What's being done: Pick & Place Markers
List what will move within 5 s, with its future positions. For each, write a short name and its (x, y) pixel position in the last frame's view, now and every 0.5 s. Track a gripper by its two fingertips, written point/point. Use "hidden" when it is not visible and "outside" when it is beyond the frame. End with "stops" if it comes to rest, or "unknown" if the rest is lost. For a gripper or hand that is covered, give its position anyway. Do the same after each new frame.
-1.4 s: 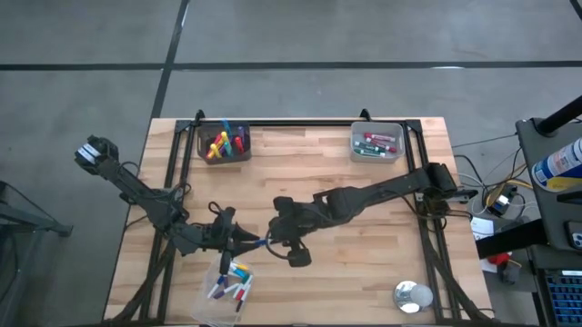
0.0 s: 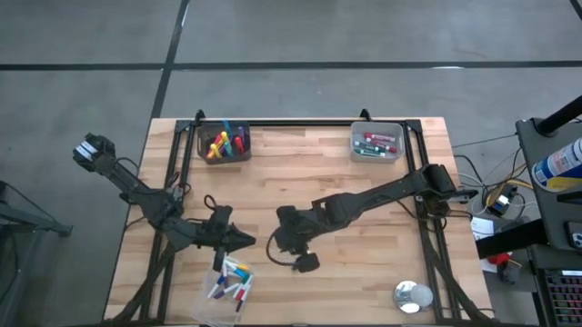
white marker with blue cap: hidden hidden hidden (304, 263) (294, 259) (284, 248) (278, 234) (274, 229) (273, 228) (270, 231) (256, 248)
robot's left gripper: (255, 240)/(255, 242) (255, 240)/(255, 241) (255, 240)/(255, 241) (255, 240)/(255, 241) (256, 238)/(256, 239) (256, 230)/(257, 238) (257, 225)/(258, 234) (260, 226)/(261, 235) stops
robot's right gripper: (281, 252)/(279, 248) (306, 262)/(299, 251) (306, 261)/(300, 252) (306, 263)/(304, 259) (295, 260)/(295, 259) (286, 252)/(286, 250) (277, 234)/(277, 233) (274, 230)/(274, 229) stops

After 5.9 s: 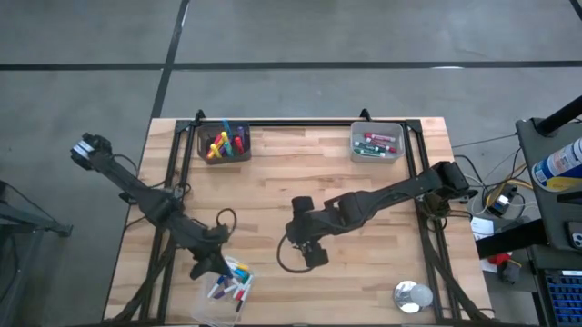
white marker with blue cap: (232, 279) (215, 289) stops
robot's left gripper: (230, 272)/(229, 274) (222, 280)/(223, 283) (226, 275)/(227, 283) (244, 254)/(244, 255) (246, 211)/(246, 211) (236, 217)/(236, 217) (231, 196)/(231, 196) stops
robot's right gripper: (294, 248)/(290, 229) (296, 248)/(292, 230) (298, 244)/(296, 230) (288, 227)/(288, 227) (288, 203)/(288, 203) (315, 201)/(315, 201) (343, 197)/(343, 197) (372, 194)/(372, 193) (379, 194)/(379, 193) (375, 196)/(375, 196) (375, 196)/(375, 196)

